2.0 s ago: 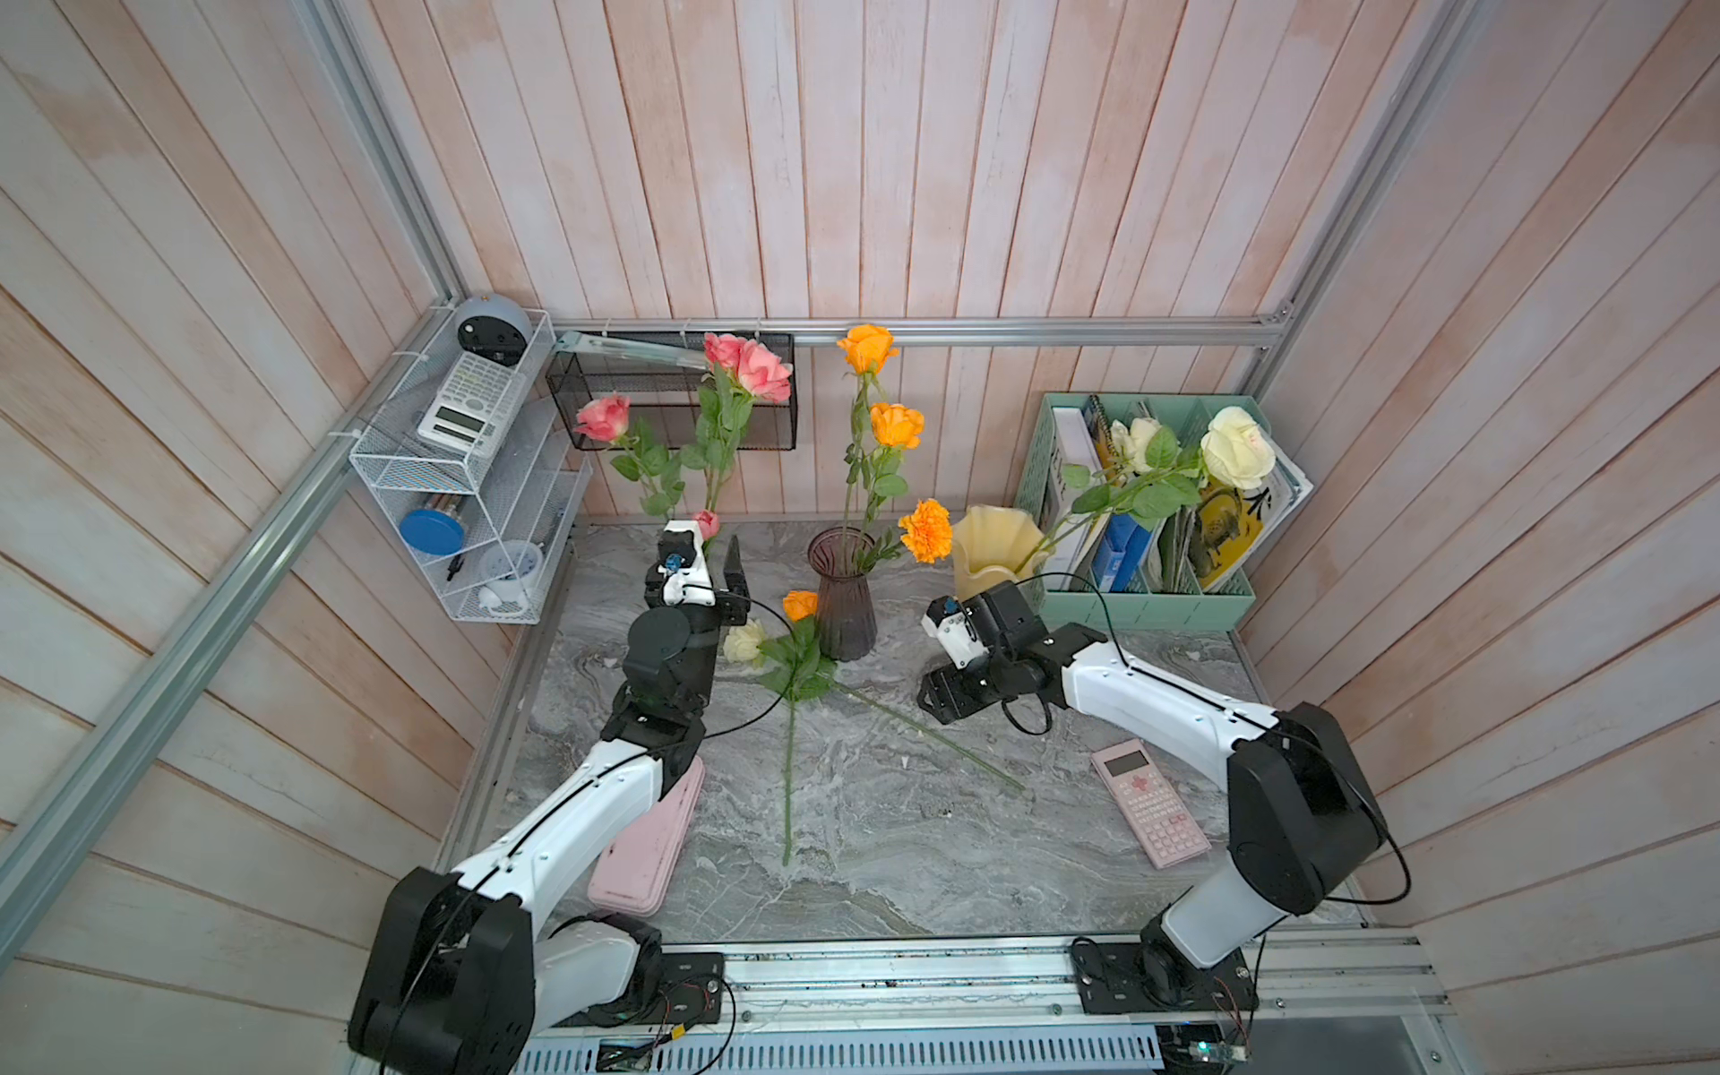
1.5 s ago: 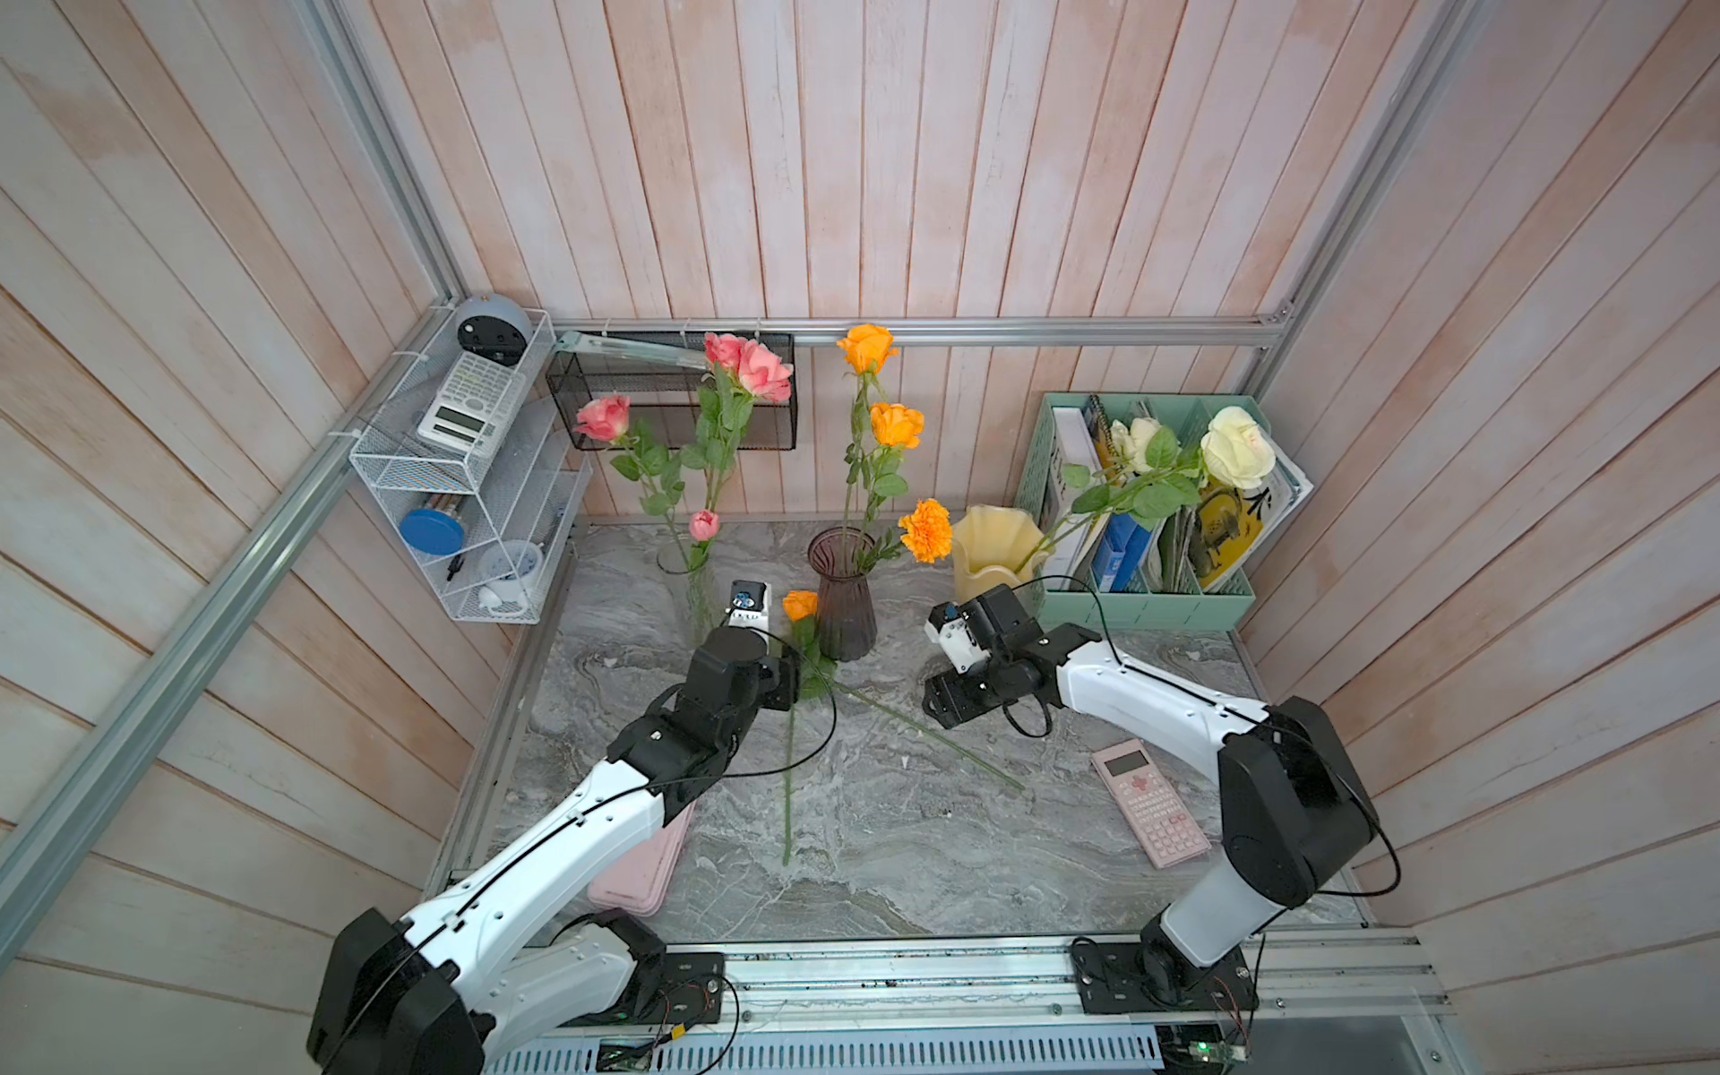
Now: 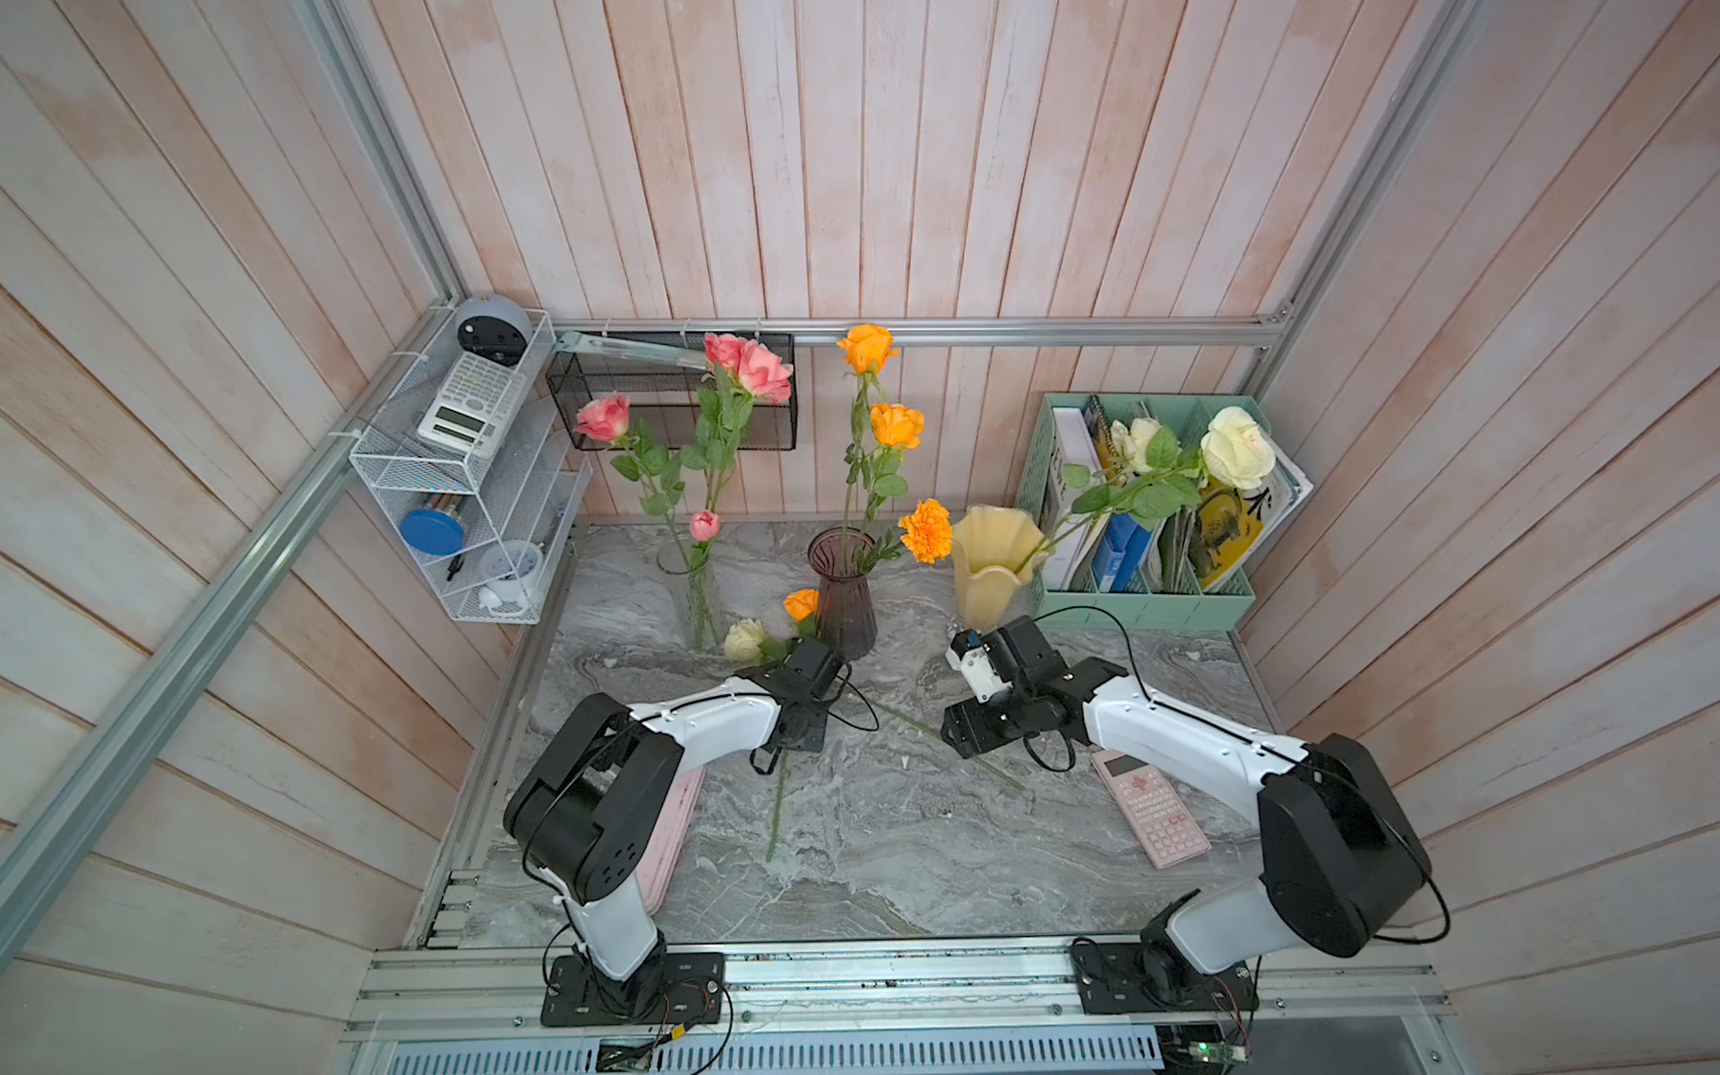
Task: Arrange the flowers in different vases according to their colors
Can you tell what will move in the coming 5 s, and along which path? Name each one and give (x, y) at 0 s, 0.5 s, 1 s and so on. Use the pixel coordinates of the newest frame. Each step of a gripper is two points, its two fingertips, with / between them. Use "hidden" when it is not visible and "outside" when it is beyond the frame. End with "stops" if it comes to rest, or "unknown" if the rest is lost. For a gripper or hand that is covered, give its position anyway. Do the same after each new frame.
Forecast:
orange rose: (790, 704) (777, 691) (758, 638) (781, 551) (823, 419) (843, 384) (845, 443) (848, 487) (845, 502) stops
robot's left gripper: (792, 728)/(795, 729) (768, 723)/(771, 723) (756, 676)/(760, 676) (768, 616)/(772, 617) (809, 459)/(814, 460) (829, 429)/(834, 429) (833, 477)/(841, 479) (812, 490)/(850, 495) (740, 539)/(799, 540) (705, 680)/(758, 675) (699, 736)/(750, 728)
robot's right gripper: (942, 737)/(980, 721) (948, 744)/(986, 729) (948, 744)/(987, 729) (950, 745)/(988, 730) (950, 751)/(988, 737) (945, 752)/(983, 737) (945, 752)/(982, 737) (944, 751)/(981, 735) (903, 729)/(937, 703) (876, 727)/(902, 692) (880, 730)/(891, 714)

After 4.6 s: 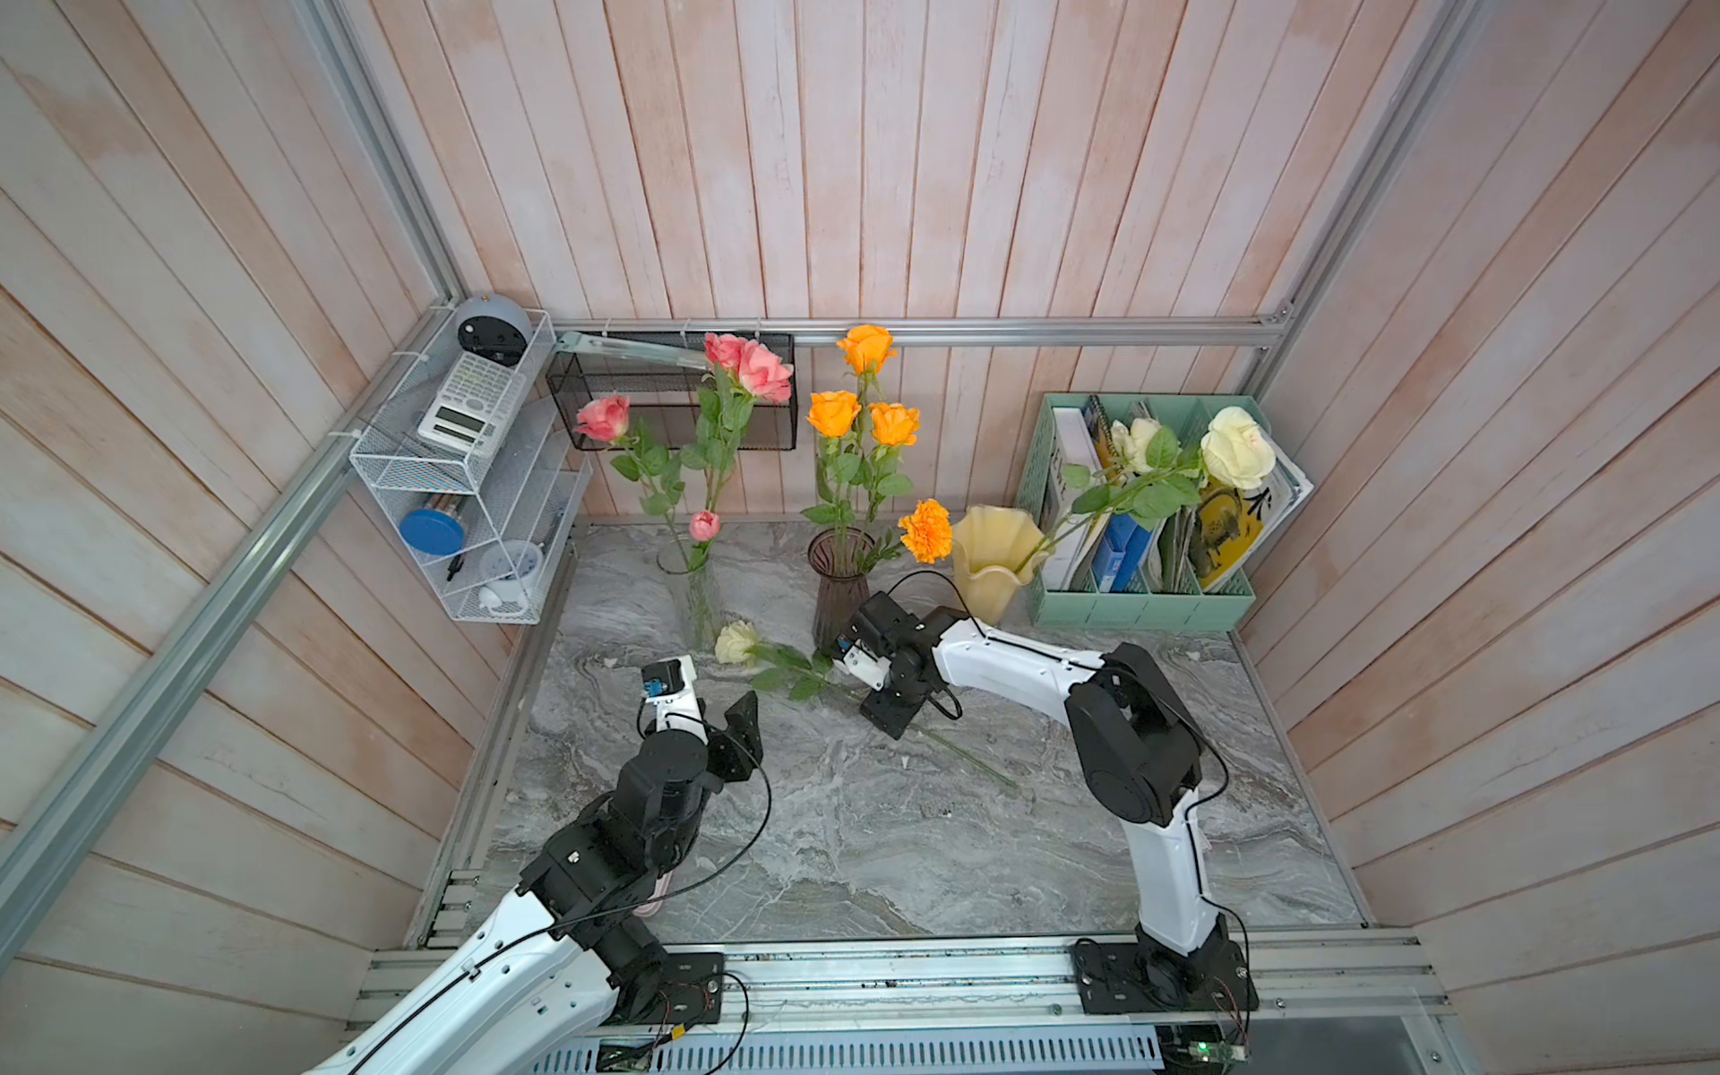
white rose: (844, 693) (844, 695) (841, 701) (820, 696) (885, 543) (988, 381) (1044, 290) (1011, 362) (1026, 471) (1066, 522) (1085, 545)
robot's left gripper: (703, 702)/(754, 696) (701, 741)/(751, 732) (703, 768)/(751, 758) (702, 792)/(749, 777) (713, 790)/(759, 777) (741, 777)/(788, 768) (770, 756)/(815, 751) (774, 753)/(819, 749) (775, 750)/(821, 748) (765, 727)/(817, 721) (716, 688)/(780, 672)
robot's right gripper: (876, 728)/(900, 694) (880, 730)/(888, 718) (881, 733)/(884, 729) (873, 726)/(876, 722) (910, 679)/(914, 674) (1034, 490)/(1040, 487) (1014, 413)/(1021, 412) (1001, 451)/(1007, 449) (999, 509)/(1023, 505) (1018, 542)/(1073, 536) (1054, 643)/(1124, 641)

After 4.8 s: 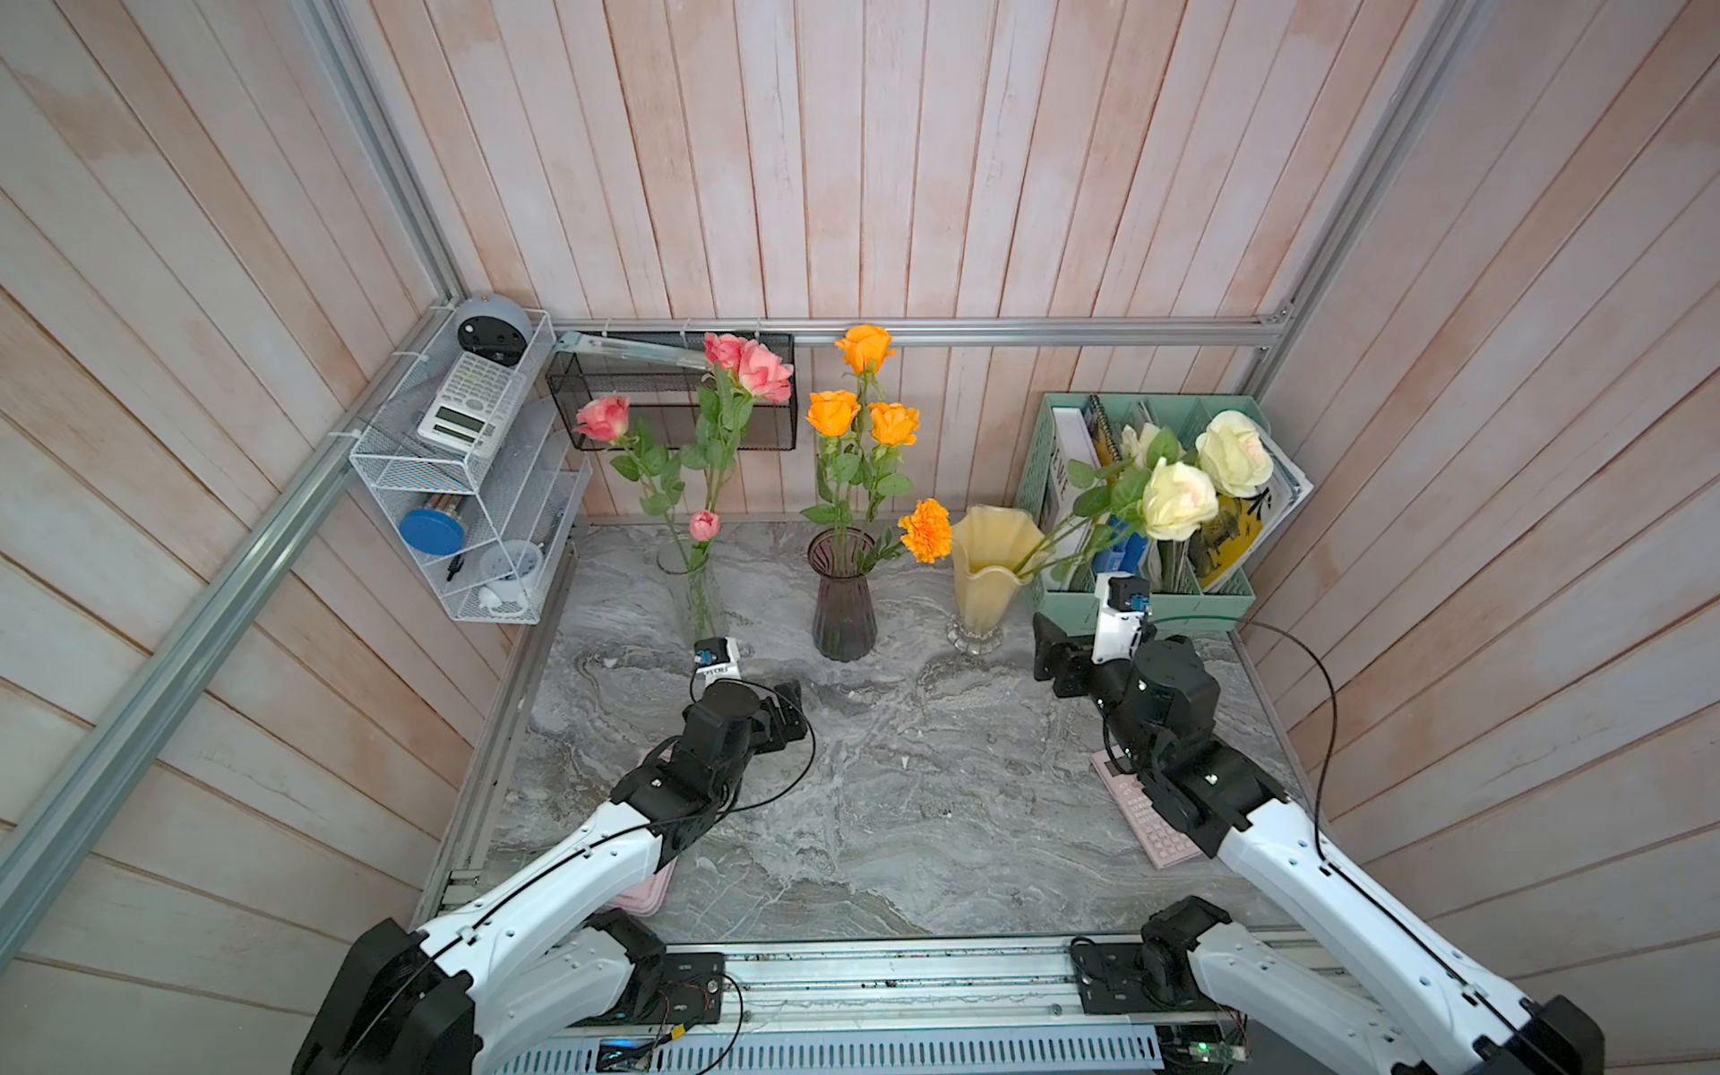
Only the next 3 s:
robot's left gripper: (733, 699)/(797, 686) (643, 678)/(707, 646) (577, 681)/(644, 645) (586, 694)/(652, 666) (603, 664)/(669, 643) stops
robot's right gripper: (1036, 615)/(1099, 610) (1070, 678)/(1143, 686) (1103, 676)/(1174, 699) (1097, 670)/(1166, 683) (1100, 655)/(1169, 670) stops

